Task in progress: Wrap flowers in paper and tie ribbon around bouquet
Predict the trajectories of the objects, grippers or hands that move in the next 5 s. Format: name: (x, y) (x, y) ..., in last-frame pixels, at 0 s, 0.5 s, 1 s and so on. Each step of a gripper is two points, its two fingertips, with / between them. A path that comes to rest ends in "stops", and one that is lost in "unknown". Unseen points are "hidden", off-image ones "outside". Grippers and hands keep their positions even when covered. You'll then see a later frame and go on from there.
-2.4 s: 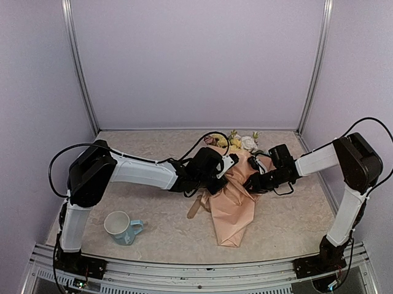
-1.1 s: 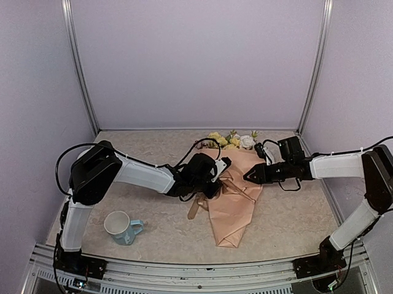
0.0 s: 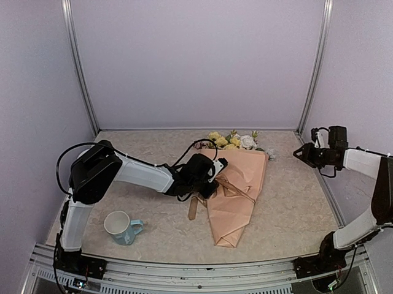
robot's left gripper: (214, 182)/(214, 182) (220, 174)/(221, 174) (223, 177)/(224, 177) (223, 177)/(224, 177) (223, 179)/(223, 179) (216, 175)/(226, 185) (201, 164)/(211, 176) (194, 190)/(200, 201) (203, 198)/(203, 198) (185, 188)/(185, 189) (162, 180)/(162, 180)
robot's right gripper: (293, 153)/(299, 157) (243, 180)/(247, 180) (243, 171)/(247, 170) (229, 187)/(233, 185) (229, 193)/(233, 191) (231, 194)/(231, 194) (233, 196)/(233, 195) (233, 195)/(233, 195) (233, 195)/(234, 195) (237, 188)/(237, 188) (248, 184)/(248, 184)

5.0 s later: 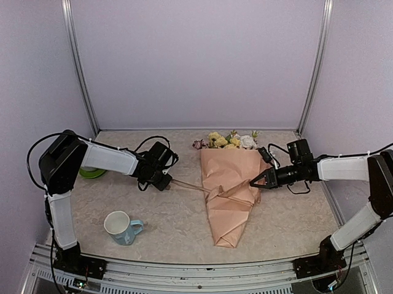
flower bouquet in peach paper: (232, 179) (238, 166) (240, 162) (241, 163) (241, 163) (240, 164) (238, 167) (236, 170) stops
tan satin ribbon: (220, 190) (236, 186) (238, 187) (238, 187) (244, 183) (242, 182) (234, 187) (225, 191) stops
robot's left gripper: (162, 179)/(162, 179) (153, 182)/(153, 182) (139, 180)/(139, 180) (137, 177)/(137, 177) (157, 174)/(158, 174) (226, 164)/(234, 190) (250, 165)/(251, 165) (247, 153)/(247, 153) (244, 149)/(244, 149) stops
robot's right gripper: (251, 183)/(251, 183) (294, 190)/(294, 190) (313, 194)/(313, 195) (317, 198)/(317, 198) (306, 164)/(306, 164) (263, 147)/(263, 147) (247, 149)/(247, 148) (249, 174)/(254, 170) (235, 194)/(238, 191) (223, 206)/(226, 204) (228, 208)/(231, 207)

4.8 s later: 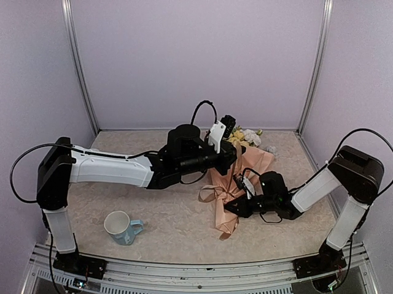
flower bouquet in peach paper: (237, 173) (237, 173) (236, 174) (236, 174) (237, 174) (237, 174) (238, 174) (238, 177) (236, 184) (235, 187) (234, 187)
tan satin ribbon: (224, 190) (225, 192) (226, 193) (227, 195) (230, 193) (233, 193) (237, 194) (238, 198) (233, 208) (231, 213) (231, 214)
robot's left gripper: (245, 149)/(245, 149) (245, 144)/(245, 144) (249, 150)/(249, 150) (254, 149)/(254, 149) (222, 160)/(237, 176) (200, 191)/(209, 200) (204, 192)/(204, 193) (221, 196)/(221, 196) (226, 198)/(226, 199) (230, 206)/(230, 206) (223, 211)/(223, 212)
robot's right gripper: (226, 208)/(229, 206) (230, 210)/(232, 208) (239, 192)/(243, 185) (233, 171)/(238, 167) (245, 169)/(245, 169) (246, 173)/(246, 173) (255, 173)/(258, 172) (290, 169)/(296, 171) (247, 193)/(253, 189) (245, 188)/(250, 185) (230, 201)/(238, 195)

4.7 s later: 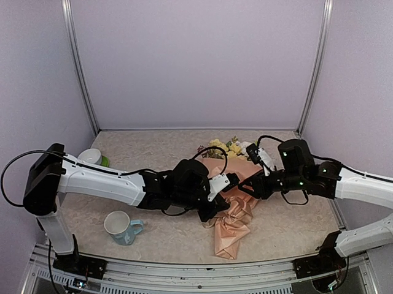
tan satin ribbon: (232, 213) (231, 214) (233, 215) (241, 218) stops
robot's left gripper: (228, 207)/(228, 207) (222, 211)/(222, 211) (218, 207)/(218, 207) (223, 197)/(223, 197) (224, 199)/(224, 200) (222, 203)/(222, 203) (222, 202)/(222, 202) (216, 197)/(222, 207) (214, 196)/(229, 215) (225, 199)/(231, 205) (230, 201)/(230, 201)
robot's right gripper: (239, 187)/(245, 183) (230, 203)/(238, 197) (237, 195)/(237, 195) (271, 209)/(280, 209) (240, 192)/(246, 188) (225, 197)/(228, 190) (221, 204)/(224, 200) (223, 201)/(223, 201) (225, 199)/(225, 199) (226, 196)/(226, 196) (226, 196)/(226, 196)

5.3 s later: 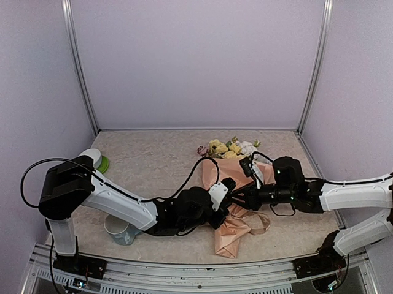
tan satin ribbon: (241, 220) (241, 220) (239, 218) (235, 210) (230, 202) (227, 203) (225, 209) (223, 215) stops
robot's left gripper: (230, 202)/(230, 202) (232, 204)/(232, 204) (233, 205)/(233, 205) (234, 207)/(234, 208) (233, 211)/(233, 211) stops
robot's right gripper: (228, 197)/(232, 194) (260, 201)/(271, 201) (261, 220)/(265, 220) (262, 199)/(262, 199) (227, 156)/(227, 156) (210, 163)/(210, 163) (194, 170)/(195, 170) (193, 171)/(202, 165) (230, 181)/(235, 176) (231, 201)/(234, 196) (227, 203)/(227, 203)

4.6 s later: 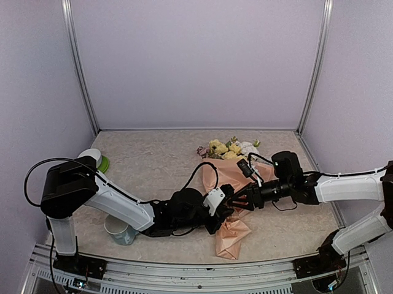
robot's left gripper: (232, 211)/(233, 211) (230, 209)/(234, 214) (208, 186)/(221, 203) (190, 192)/(203, 208) (198, 199)/(198, 199) (201, 192)/(204, 196) (197, 188)/(206, 202) (201, 197)/(201, 198) (221, 226)/(221, 226) (250, 234)/(250, 235) (251, 229)/(250, 246)
robot's right gripper: (228, 203)/(231, 198) (228, 202)/(228, 202) (230, 202)/(230, 202) (230, 202)/(230, 202) (230, 202)/(230, 202) (230, 201)/(230, 201) (230, 201)/(230, 200) (230, 200)/(230, 200) (230, 195)/(230, 195) stops

